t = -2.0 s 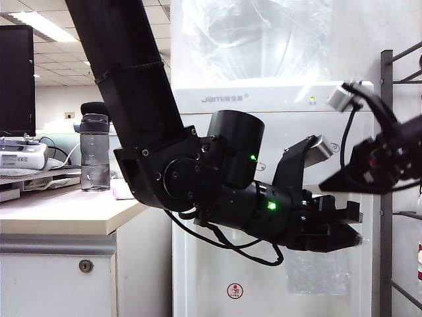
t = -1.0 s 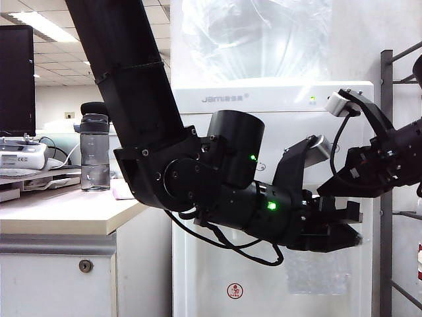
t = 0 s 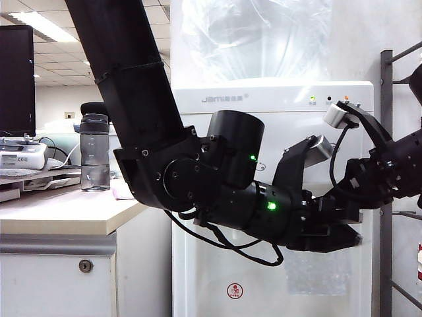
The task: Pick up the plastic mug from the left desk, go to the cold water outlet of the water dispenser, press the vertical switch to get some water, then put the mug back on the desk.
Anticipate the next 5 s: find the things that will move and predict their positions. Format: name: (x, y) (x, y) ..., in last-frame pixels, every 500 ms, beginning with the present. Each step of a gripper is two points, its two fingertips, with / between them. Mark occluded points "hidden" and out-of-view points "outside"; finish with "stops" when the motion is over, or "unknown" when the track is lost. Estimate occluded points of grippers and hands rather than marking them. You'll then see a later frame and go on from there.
robot's right gripper: (322, 207)/(323, 207) (322, 207)/(323, 207) (322, 207)/(323, 207) (322, 208)/(323, 208) (322, 210)/(323, 209) (322, 210)/(323, 210) (322, 210)/(323, 210) (323, 210)/(324, 210) (323, 210)/(324, 210) (324, 196)/(325, 196) (335, 148)/(336, 148)

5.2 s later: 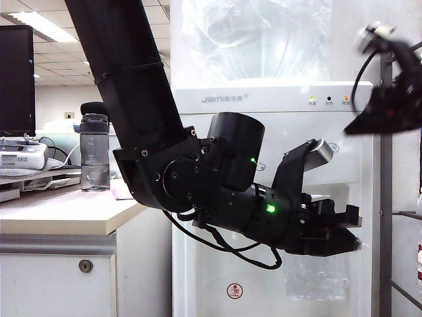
clear plastic mug: (318, 262) (317, 270) (314, 287) (323, 280) (340, 252) (351, 242) (351, 224) (356, 189) (357, 150) (349, 115) (306, 77)
robot's left gripper: (358, 244)/(361, 244) (362, 245)/(364, 245) (357, 267)/(360, 267) (365, 259)/(368, 259) (382, 227)/(384, 227) (399, 220)/(401, 220) (399, 198)/(402, 198) (401, 161)/(404, 160) (410, 119)/(413, 118) (402, 81)/(404, 80) (372, 31)/(375, 30)
robot's right gripper: (346, 130)/(347, 130) (355, 99)/(356, 99) (355, 97)/(356, 97) (355, 95)/(356, 95) (357, 96)/(358, 95) (360, 93)/(362, 93) (366, 92)/(368, 91) (366, 88)/(367, 88) (369, 68)/(371, 68) (375, 38)/(376, 38) (375, 27)/(377, 27)

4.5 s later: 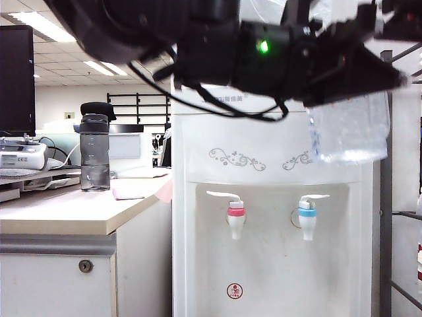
clear plastic mug: (349, 112) (302, 74) (255, 40) (207, 31) (161, 43) (124, 63) (103, 92) (103, 129) (99, 159) (94, 173) (92, 179)
robot's left gripper: (401, 77)/(403, 76) (368, 30)/(371, 28) outside outside (188, 22)/(189, 22) (149, 46)/(150, 46) (129, 90)/(130, 91) (135, 124)/(136, 124) (129, 154)/(130, 155) (123, 169)/(125, 169) (119, 175)/(121, 175)
robot's right gripper: (375, 33)/(377, 34) (375, 26)/(377, 27) (375, 24)/(377, 24) (375, 24)/(377, 25) (375, 24)/(377, 25) (375, 24)/(377, 25) (375, 24)/(377, 25) (375, 25)/(377, 25) (375, 24)/(377, 25) (375, 28)/(377, 28) (375, 28)/(377, 28)

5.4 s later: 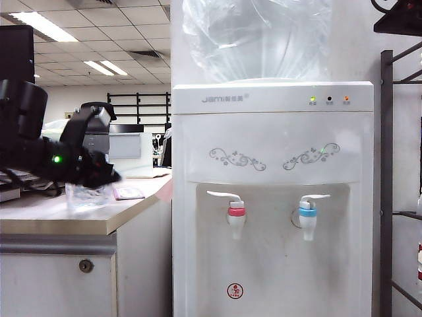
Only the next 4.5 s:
robot's left gripper: (115, 181)/(122, 183) (111, 187)/(122, 189) (104, 189)/(115, 189) (101, 180)/(101, 180) (78, 66)/(79, 66) outside outside outside stops
robot's right gripper: (375, 28)/(377, 28) (375, 28)/(377, 28) (375, 28)/(377, 28) (375, 28)/(377, 28) (381, 1)/(382, 1) outside outside outside outside outside

